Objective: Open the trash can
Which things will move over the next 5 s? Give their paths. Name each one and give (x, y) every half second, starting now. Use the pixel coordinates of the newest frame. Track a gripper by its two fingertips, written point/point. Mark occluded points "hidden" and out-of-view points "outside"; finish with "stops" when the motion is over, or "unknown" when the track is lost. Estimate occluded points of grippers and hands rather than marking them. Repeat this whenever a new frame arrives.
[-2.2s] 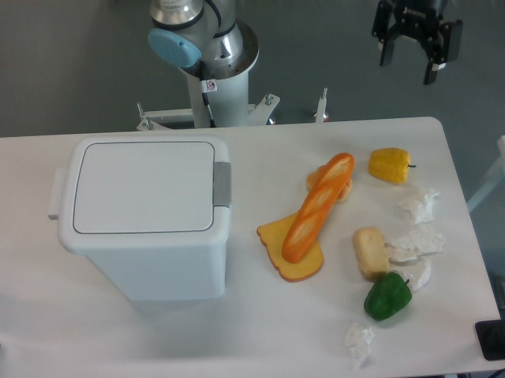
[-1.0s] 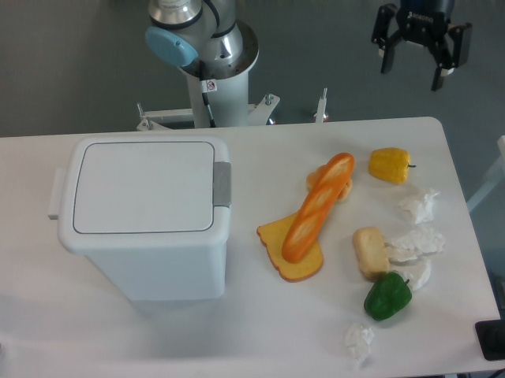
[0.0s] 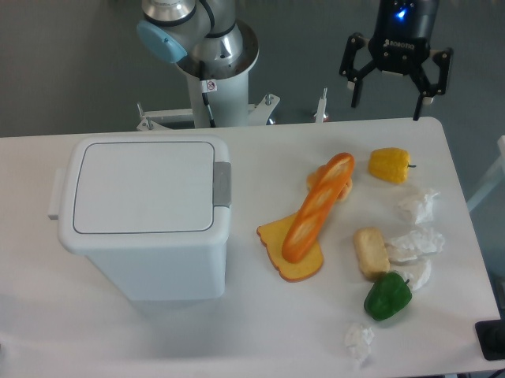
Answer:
gripper: (412, 125)/(357, 112) (402, 142)/(342, 133) (376, 167)/(316, 162) (348, 183)/(290, 179) (328, 188)/(275, 185) (321, 189)/(270, 187) (310, 193)/(260, 192) (303, 193)/(254, 191) (294, 193)/(246, 191) (288, 195)/(240, 193) (287, 196)/(239, 194)

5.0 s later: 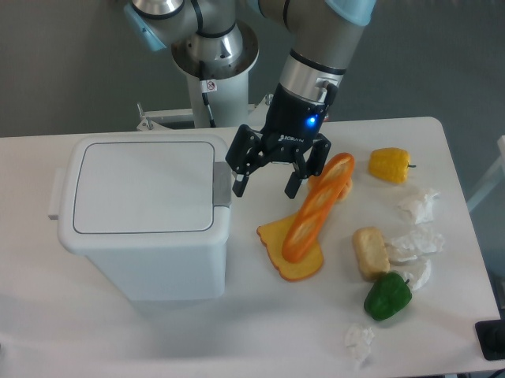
white trash can lid: (144, 187) (144, 187) (144, 187) (143, 187) (143, 187) (143, 187) (133, 179) (117, 167) (99, 159) (78, 156) (66, 155)
gripper: (287, 196)/(239, 194) (285, 198)/(238, 195) (285, 198)/(237, 195) (283, 197)/(236, 195) (283, 197)/(236, 195) (283, 198)/(236, 195) (283, 198)/(236, 196) (283, 198)/(236, 196) (283, 198)/(236, 196) (295, 195)/(246, 192) (325, 187)/(270, 182)

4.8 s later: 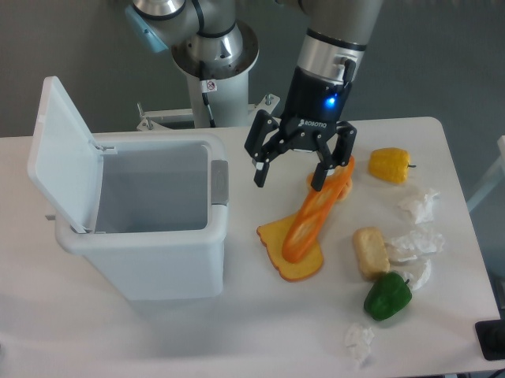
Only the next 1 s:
gripper: (312, 190)/(259, 186) (346, 181)/(289, 174) (367, 174)/(313, 165)

